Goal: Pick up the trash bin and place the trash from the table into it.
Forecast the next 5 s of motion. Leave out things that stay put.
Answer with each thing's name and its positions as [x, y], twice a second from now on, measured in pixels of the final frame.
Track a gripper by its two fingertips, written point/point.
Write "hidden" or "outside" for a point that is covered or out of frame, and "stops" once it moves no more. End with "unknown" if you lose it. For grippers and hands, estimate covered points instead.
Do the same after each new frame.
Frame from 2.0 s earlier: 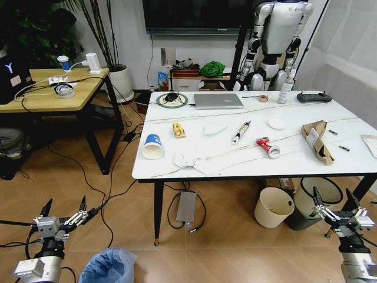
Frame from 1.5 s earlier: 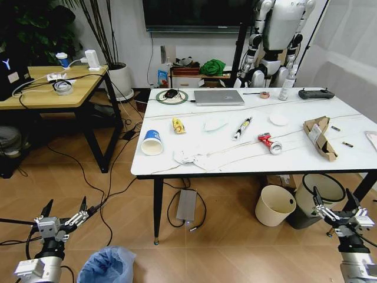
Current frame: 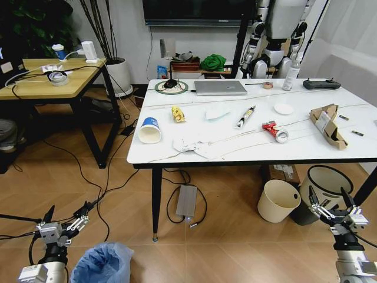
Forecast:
trash bin with blue liner: [102, 265] [101, 264] [99, 263] [98, 262] [98, 261] [98, 260] [97, 259] [95, 258] [93, 257] stops
crumpled white paper: [193, 147] [193, 143] [193, 138] [193, 134] [193, 128] [194, 123] [193, 117] [194, 111] [194, 106] [194, 101] [194, 100]
blue paper cup: [150, 131] [149, 127] [148, 122] [147, 117] [146, 112] [145, 106] [144, 101] [143, 95] [142, 89] [141, 84] [140, 84]
robot's left gripper: [54, 208]/[83, 203] [53, 207]/[82, 202] [53, 212]/[82, 207] [50, 213]/[80, 208] [52, 213]/[81, 208] [58, 216]/[85, 210] [59, 224]/[85, 218] [59, 227]/[85, 220] [57, 237]/[84, 229] [28, 230]/[62, 219] [37, 229]/[69, 219]
robot's right gripper: [340, 189]/[313, 189] [340, 189]/[312, 189] [340, 190]/[312, 190] [340, 190]/[312, 190] [339, 190]/[312, 189] [328, 192]/[302, 190] [324, 194]/[299, 192] stops

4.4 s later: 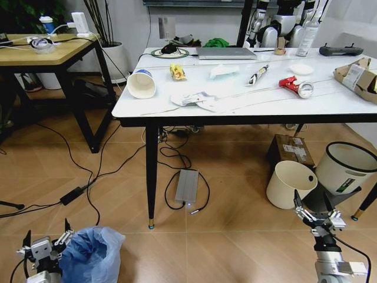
trash bin with blue liner: [91, 256] [92, 256] [90, 256] [88, 256] [88, 256] [88, 256] [90, 256] [111, 254] [130, 250] [136, 241] [149, 243]
robot's left gripper: [31, 232]/[64, 221] [33, 227]/[66, 218] [55, 237]/[82, 234] [35, 267]/[64, 261] [44, 269]/[68, 263] [52, 266]/[62, 264] [58, 266]/[58, 266] [86, 250]/[86, 250] [105, 239]/[105, 239] [108, 220]/[108, 220] [120, 226]/[120, 226]
robot's right gripper: [323, 194]/[298, 193] [325, 194]/[299, 193] [317, 196]/[293, 193] [310, 199]/[287, 197] [311, 200]/[288, 198] [313, 198]/[289, 196] [315, 198]/[291, 196] [316, 196]/[292, 195] [316, 196]/[291, 195] stops

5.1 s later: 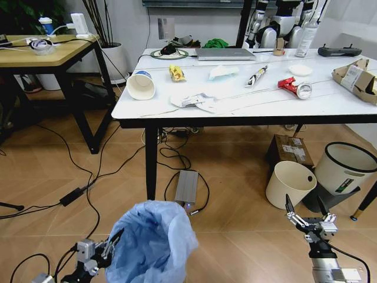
trash bin with blue liner: [151, 244] [153, 247] [155, 248] [157, 249] [155, 249] [156, 248] [159, 247] [158, 248] stops
crumpled white paper: [194, 102] [194, 108] [194, 115] [193, 121] [193, 126] [193, 131] [193, 137] [192, 141] [192, 146] [192, 150] [192, 154]
blue paper cup: [141, 85] [142, 92] [143, 98] [145, 104] [146, 110] [146, 115] [147, 119] [148, 124] [149, 129] [150, 134] [151, 137]
robot's left gripper: [121, 230]/[121, 230] [124, 234]/[124, 234] [124, 237]/[125, 237] [127, 240]/[127, 240] [124, 238]/[124, 238] [124, 238]/[124, 238] [129, 237]/[129, 237] [129, 239]/[129, 239] stops
robot's right gripper: [316, 198]/[289, 198] [316, 197]/[289, 197] [317, 196]/[290, 196] [319, 196]/[292, 196] [321, 194]/[294, 195] [321, 194]/[295, 195] [320, 191]/[294, 191] stops

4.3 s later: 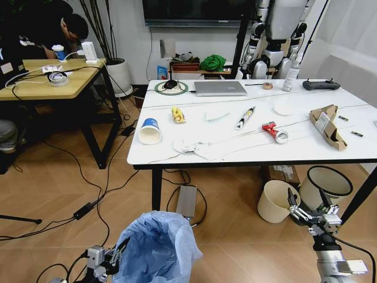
trash bin with blue liner: [156, 249] [157, 250] [157, 250] [158, 250] [159, 251] [160, 249] [160, 249] [158, 250] [153, 250] [149, 250] [144, 250]
crumpled white paper: [192, 149] [192, 152] [192, 156] [191, 160] [191, 163] [191, 167] stops
blue paper cup: [150, 132] [150, 136] [151, 139] [152, 143] [152, 147] [153, 151] stops
robot's left gripper: [127, 239]/[127, 239] [127, 240]/[127, 240] [127, 240]/[127, 240] [128, 241]/[128, 241] [129, 241]/[129, 241] [128, 242]/[128, 242] [128, 240]/[128, 240] [127, 242]/[127, 242] [120, 239]/[120, 239] [113, 247]/[114, 247] [107, 251]/[107, 251]
robot's right gripper: [318, 190]/[291, 191] [318, 190]/[292, 192] [320, 191]/[292, 192] [321, 191]/[293, 193] [321, 191]/[293, 192] [320, 191]/[293, 192] [328, 190]/[299, 190] [315, 180]/[288, 183] [275, 158]/[252, 163] [237, 152]/[220, 159] [210, 153]/[193, 158]

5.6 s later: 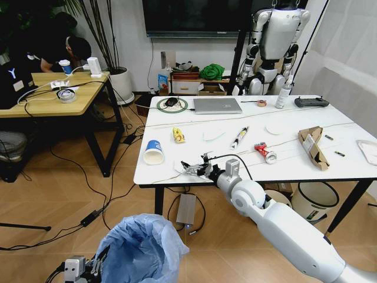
trash bin with blue liner: [141, 250] [140, 249] [141, 248] [144, 248] [153, 243] [155, 244] [154, 242] [152, 242] [147, 244] [144, 243] [142, 242]
crumpled white paper: [191, 169] [190, 167] [191, 166] [186, 164] [162, 174] [137, 215] [135, 235] [155, 251] [150, 257] [147, 256] [144, 255]
robot's left gripper: [107, 248]/[107, 248] [106, 246]/[106, 246] [107, 245]/[107, 245] [110, 245]/[110, 245] [122, 233]/[122, 233] [125, 230]/[125, 230] [123, 229]/[123, 229] [122, 229]/[122, 229] [113, 236]/[113, 236] [111, 233]/[111, 233] [108, 234]/[108, 234]
robot's right gripper: [201, 158]/[184, 163] [198, 162]/[185, 166] [194, 164]/[190, 166] [199, 155]/[199, 155] [173, 170]/[173, 170] [151, 211]/[151, 211] [144, 223]/[144, 227] [149, 210]/[146, 230] [180, 147]/[163, 160] [165, 147]/[146, 156] [171, 151]/[152, 160]

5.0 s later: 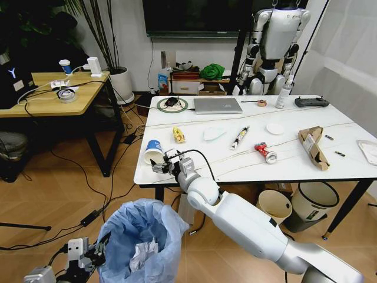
trash bin with blue liner: [142, 242] [142, 241] [142, 241] [144, 239] [146, 239] [148, 239] [148, 239] [149, 238] [147, 238] [144, 238] [142, 238]
crumpled white paper: [144, 255] [144, 253] [144, 251] [147, 249] [149, 246] [150, 244] [148, 248] [146, 251] [143, 253] [140, 254] [138, 254]
blue paper cup: [154, 153] [154, 153] [154, 152] [157, 151] [145, 177] [136, 201] [143, 221] [150, 241] [151, 250] [148, 250] [146, 250]
robot's left gripper: [108, 234]/[108, 234] [108, 232]/[108, 232] [108, 231]/[108, 231] [111, 229]/[111, 229] [113, 226]/[113, 226] [115, 224]/[115, 224] [114, 224]/[114, 224] [114, 226]/[114, 226] [112, 228]/[112, 228] [107, 228]/[107, 228] [106, 228]/[107, 228]
robot's right gripper: [171, 151]/[152, 160] [172, 150]/[157, 157] [166, 151]/[161, 154] [166, 150]/[166, 150] [159, 158]/[159, 159] [151, 195]/[151, 195] [159, 193]/[155, 202] [180, 152]/[166, 169] [197, 130]/[180, 137] [189, 128]/[172, 133] [186, 133]/[170, 137]

